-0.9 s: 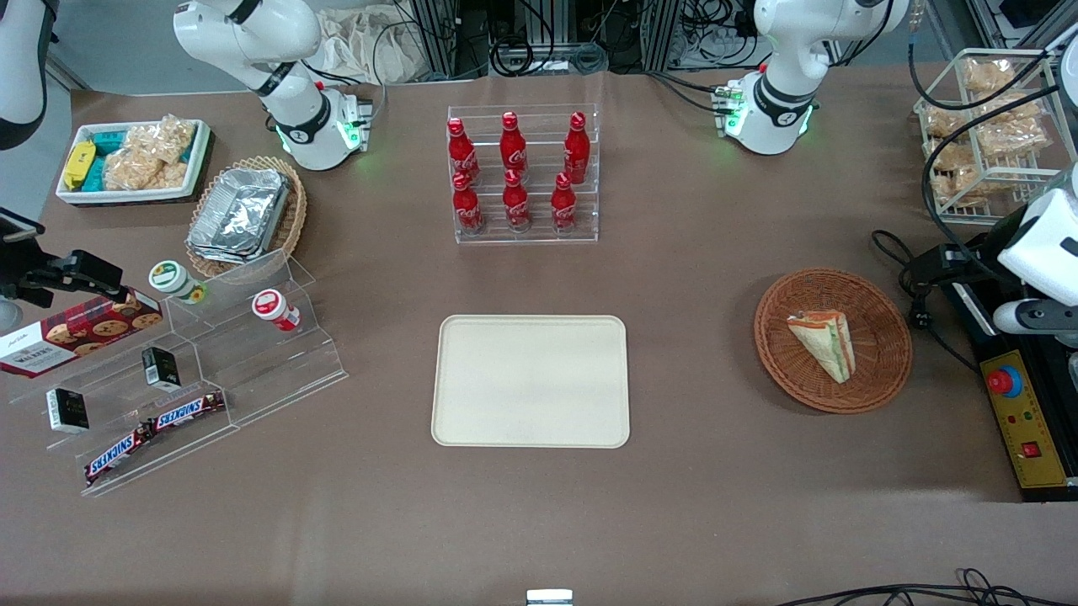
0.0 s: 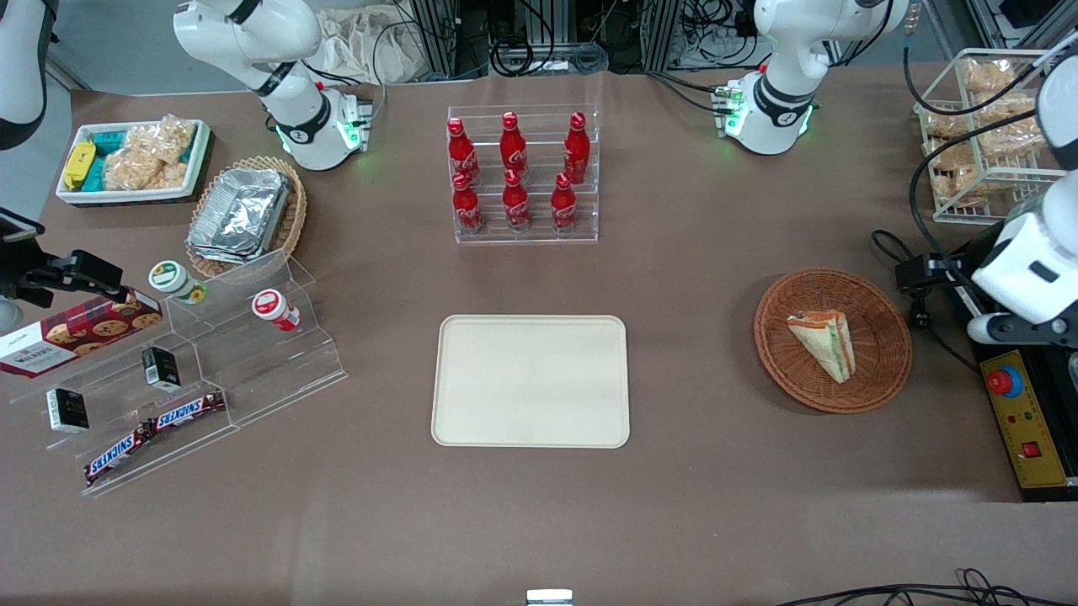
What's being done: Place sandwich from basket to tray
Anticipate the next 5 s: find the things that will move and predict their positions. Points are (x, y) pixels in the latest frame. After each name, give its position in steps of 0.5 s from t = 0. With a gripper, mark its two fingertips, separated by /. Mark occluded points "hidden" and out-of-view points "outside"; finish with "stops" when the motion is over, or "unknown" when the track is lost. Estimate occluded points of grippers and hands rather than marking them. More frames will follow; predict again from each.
wrapped triangular sandwich: (825, 343) (825, 343) (825, 343) (825, 343) (825, 343) (820, 343) (850, 324) (805, 320) hidden (603, 389) (602, 390)
gripper: (902, 294)/(975, 293) (872, 307)/(939, 307) (847, 329)/(900, 327) (832, 346)/(877, 332) (818, 346)/(855, 330) (821, 352)/(835, 345) (848, 327)/(859, 322) (829, 311)/(840, 311) (656, 353)/(665, 353) (599, 384)/(607, 384) (595, 389)/(608, 390)

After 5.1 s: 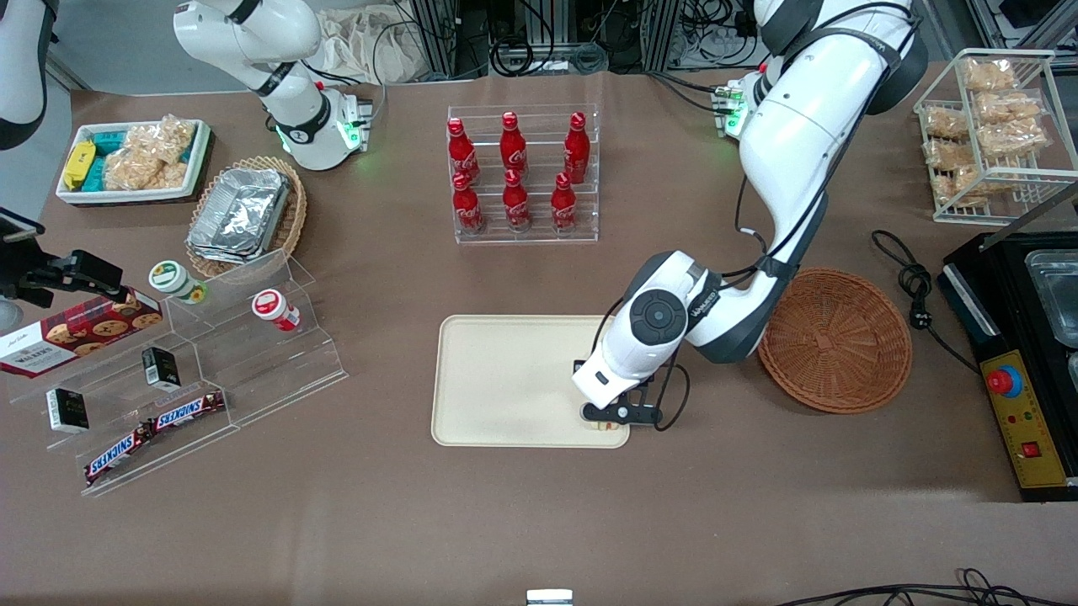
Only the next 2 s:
gripper: (593, 389)/(610, 390) (588, 384)/(636, 383) (706, 371)/(767, 368) (851, 327)/(926, 330) (905, 316)/(982, 316)

